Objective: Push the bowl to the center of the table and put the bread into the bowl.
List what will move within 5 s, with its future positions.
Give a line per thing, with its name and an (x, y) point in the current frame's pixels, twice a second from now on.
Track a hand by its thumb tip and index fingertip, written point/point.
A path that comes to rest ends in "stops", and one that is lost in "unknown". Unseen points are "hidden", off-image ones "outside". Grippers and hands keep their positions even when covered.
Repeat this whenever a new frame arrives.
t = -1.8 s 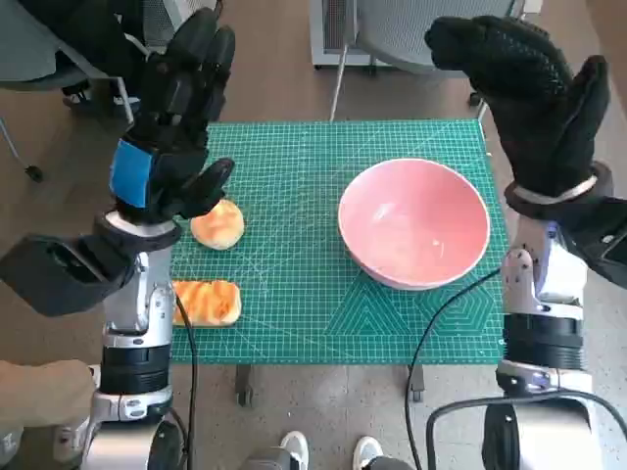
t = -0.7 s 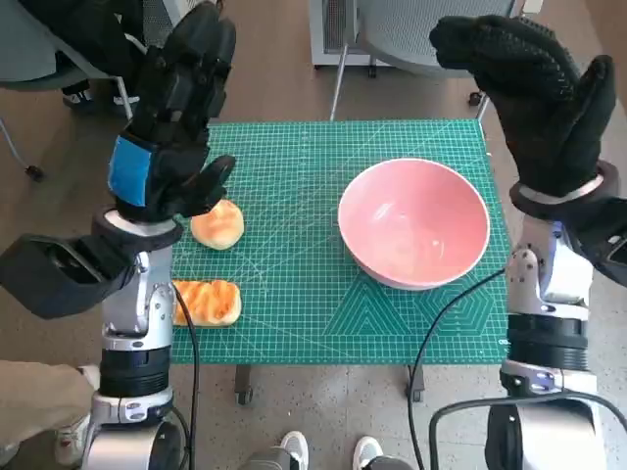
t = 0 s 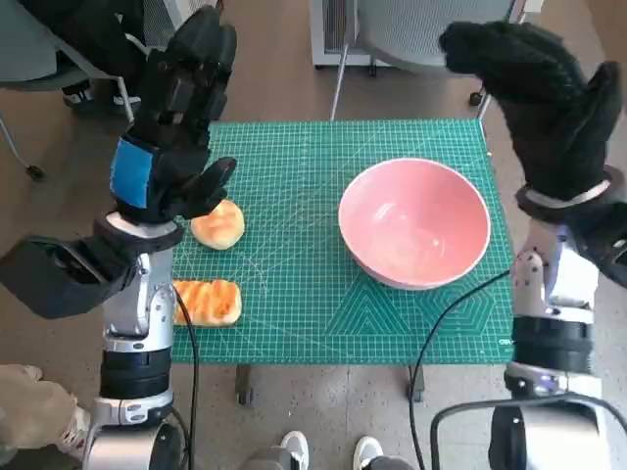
pink bowl: (413, 224) (413, 224) (413, 224) (413, 224) (413, 224) (413, 224) (413, 224) (413, 224) (410, 225) (405, 227) (388, 232)
left robot hand: (233, 161)/(229, 27) (232, 166)/(230, 32) (231, 171)/(229, 39) (223, 173)/(224, 41) (218, 174)/(218, 43) (214, 176)/(213, 45) (211, 177)/(208, 47) (208, 179)/(203, 50) (202, 182)/(197, 55) (197, 185)/(191, 60) (189, 189)/(183, 63)
right robot hand: (611, 65)/(445, 39) (620, 70)/(488, 50) (611, 85)/(514, 70) (599, 99)/(519, 91) (587, 113)/(517, 108) (575, 127)/(514, 124) (563, 142)/(511, 140) (562, 146)/(511, 144) (548, 151)/(499, 149) (531, 155)/(484, 153) (509, 154)/(463, 153)

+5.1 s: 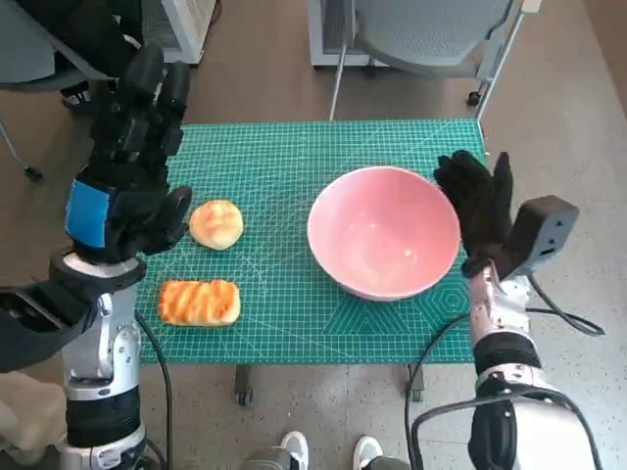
pink bowl: (384, 233) (367, 240) (346, 242) (334, 242) stops
left robot hand: (187, 190)/(181, 64) (176, 195)/(169, 74) (160, 204)/(145, 86) (150, 213)/(127, 94) (144, 217)/(115, 97) (144, 216)/(113, 96) (162, 206)/(138, 83) (204, 230)/(185, 94) (200, 285)/(214, 156) (193, 320)/(223, 206) (187, 332)/(224, 228)
right robot hand: (505, 154)/(458, 153) (483, 146)/(438, 144) (458, 138)/(412, 137) (439, 131)/(394, 132) (452, 106)/(401, 106) (476, 80)/(408, 74) (531, 66)/(411, 50) (564, 65)/(415, 41) (576, 59)/(422, 32) (563, 66)/(414, 43) (564, 68)/(415, 44)

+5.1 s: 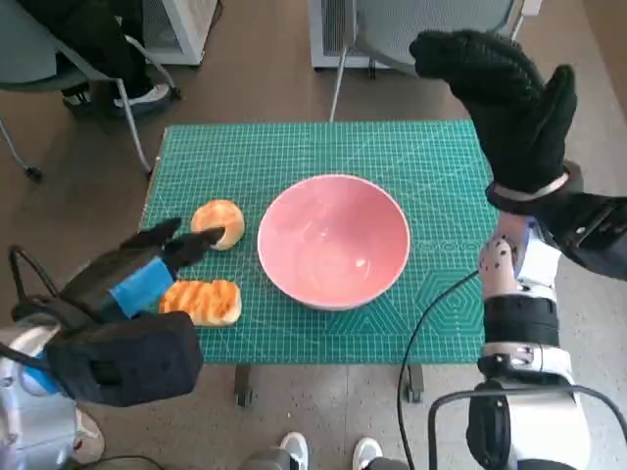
long ridged bread: (200, 303) (200, 303) (200, 303) (200, 301) (200, 294) (199, 294) (193, 287) (184, 267) (214, 216) (273, 198) (303, 202)
left robot hand: (186, 333)/(223, 231) (191, 336)/(224, 247) (194, 330)/(222, 250) (197, 324)/(220, 254) (200, 316)/(221, 259) (200, 315)/(222, 267) (194, 308)/(219, 261) (183, 290)/(215, 238) (211, 243)/(250, 181) (267, 227)/(313, 163) (296, 230)/(346, 168)
right robot hand: (565, 68)/(415, 44) (566, 68)/(416, 45) (566, 70)/(415, 48) (565, 73)/(414, 52) (563, 78)/(412, 57) (561, 79)/(409, 59) (562, 80)/(410, 59) (566, 79)/(412, 58) (571, 80)/(413, 58) (574, 85)/(416, 61) (578, 89)/(419, 61)

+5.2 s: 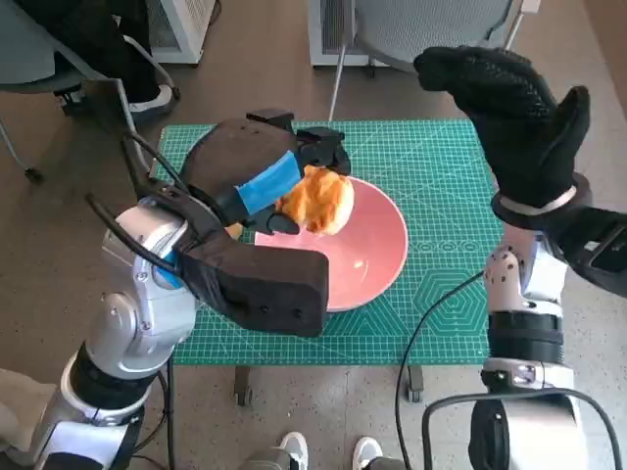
long ridged bread: (304, 202) (308, 202) (323, 213) (328, 241) (320, 239) (320, 235) (320, 239) (321, 243) stops
left robot hand: (297, 230)/(348, 168) (299, 230)/(350, 170) (312, 231)/(365, 173) (325, 236)/(386, 168) (320, 235)/(378, 155) (295, 229)/(348, 143) (262, 228)/(303, 131) (229, 226)/(259, 120) (205, 227)/(230, 118) (204, 230)/(226, 133) (206, 235)/(227, 149)
right robot hand: (580, 89)/(419, 61) (578, 97)/(419, 68) (580, 103)/(423, 73) (578, 95)/(424, 65) (576, 98)/(424, 69) (574, 100)/(422, 72) (571, 100)/(420, 74) (567, 100)/(417, 76) stops

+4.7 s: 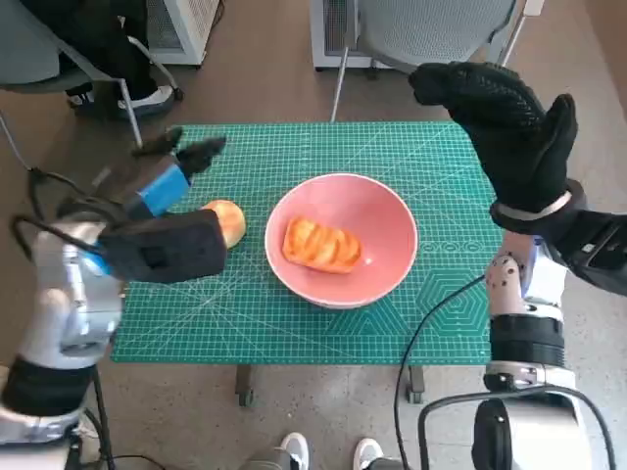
round bread bun: (217, 224) (217, 224) (217, 224) (217, 224) (217, 224) (217, 224) (216, 226) (206, 202) (205, 186) (223, 174) (283, 190)
left robot hand: (204, 231)/(224, 140) (208, 237)/(229, 156) (213, 241)/(233, 172) (217, 244)/(235, 183) (221, 246)/(240, 193) (219, 246)/(243, 200) (215, 245)/(241, 212) (206, 223)/(234, 190) (210, 210)/(234, 166) (227, 201)/(251, 149) (281, 217)/(313, 169)
right robot hand: (565, 97)/(414, 76) (568, 95)/(415, 74) (570, 99)/(418, 77) (573, 99)/(420, 77) (580, 100)/(423, 75) (589, 107)/(429, 80) (599, 107)/(434, 78) (595, 109)/(434, 80) (592, 110)/(432, 83) stops

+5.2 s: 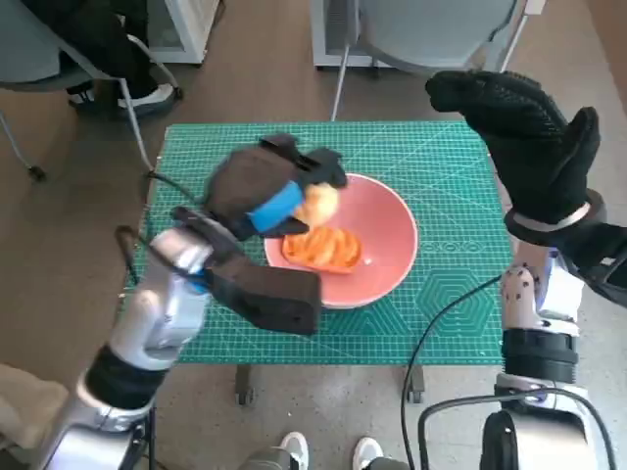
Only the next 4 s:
round bread bun: (312, 203) (339, 219) (349, 225) (359, 230) (368, 238) (373, 244) stops
left robot hand: (307, 228)/(343, 183) (332, 244)/(372, 205) (333, 246)/(376, 198) (334, 249)/(381, 191) (335, 251)/(383, 182) (334, 240)/(376, 155) (309, 199)/(325, 89) (267, 159)/(256, 34) (256, 158)/(244, 41)
right robot hand: (588, 110)/(431, 84) (603, 113)/(440, 83) (607, 113)/(443, 83) (610, 113)/(447, 82) (612, 114)/(448, 82) (611, 113)/(447, 81) (611, 112)/(447, 77) (606, 113)/(446, 72) (600, 115)/(444, 72)

